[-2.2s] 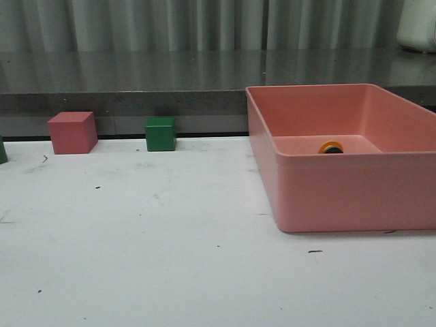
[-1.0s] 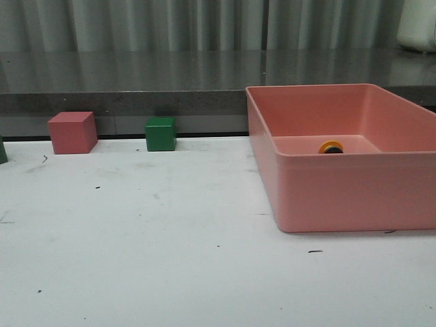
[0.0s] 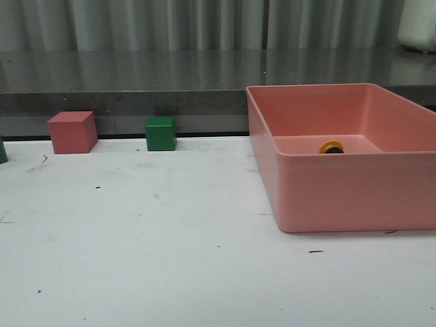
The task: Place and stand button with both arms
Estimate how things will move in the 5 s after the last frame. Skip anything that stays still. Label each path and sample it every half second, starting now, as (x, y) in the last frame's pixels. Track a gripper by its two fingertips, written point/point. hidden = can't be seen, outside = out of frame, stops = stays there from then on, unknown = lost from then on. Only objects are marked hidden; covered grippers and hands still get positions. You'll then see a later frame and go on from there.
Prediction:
yellow-capped push button: (337, 161) (337, 161) (337, 161) (337, 161) (337, 161) (337, 161) hidden hidden hidden (97, 187) (103, 208)
robot's right gripper: outside outside outside (371, 57)/(427, 65) (325, 118)/(371, 124) (322, 166)/(358, 170) (328, 158)/(353, 161) (295, 40)/(322, 45) (121, 131)/(157, 133) (77, 194)/(112, 198) (80, 210)/(115, 215)

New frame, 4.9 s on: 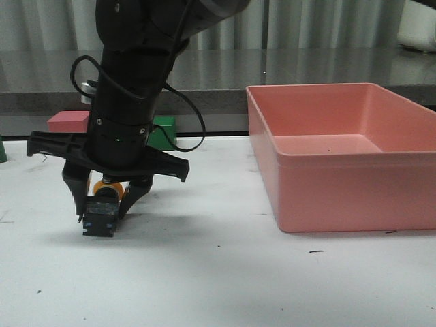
robot's left gripper: outside outside outside outside outside outside outside outside (34, 131)/(98, 122) (81, 189)/(137, 183) (81, 213)/(131, 209)
robot's right gripper: (82, 211)/(115, 216) (61, 175)/(112, 183) (91, 130)/(91, 130) (217, 16)/(217, 16) outside outside stops

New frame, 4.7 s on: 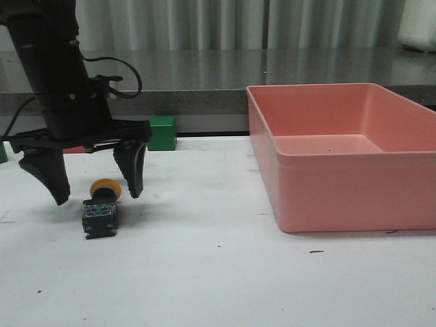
yellow-capped push button: (102, 208) (102, 208) (91, 200) (71, 193) (51, 186) (36, 186) (38, 203) stops
robot's left gripper: (76, 205)/(132, 199) (90, 216)/(122, 213) (94, 204)/(115, 202) (69, 120)/(90, 119) (20, 78)/(42, 75) (39, 185)/(60, 186) (41, 199)/(61, 200) (42, 200)/(63, 201) (38, 197)/(75, 200) (36, 189)/(76, 192) (25, 165)/(66, 169)

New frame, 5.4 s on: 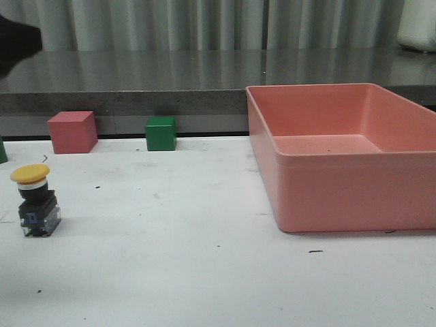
robot's left gripper: outside/(36, 44) outside stops

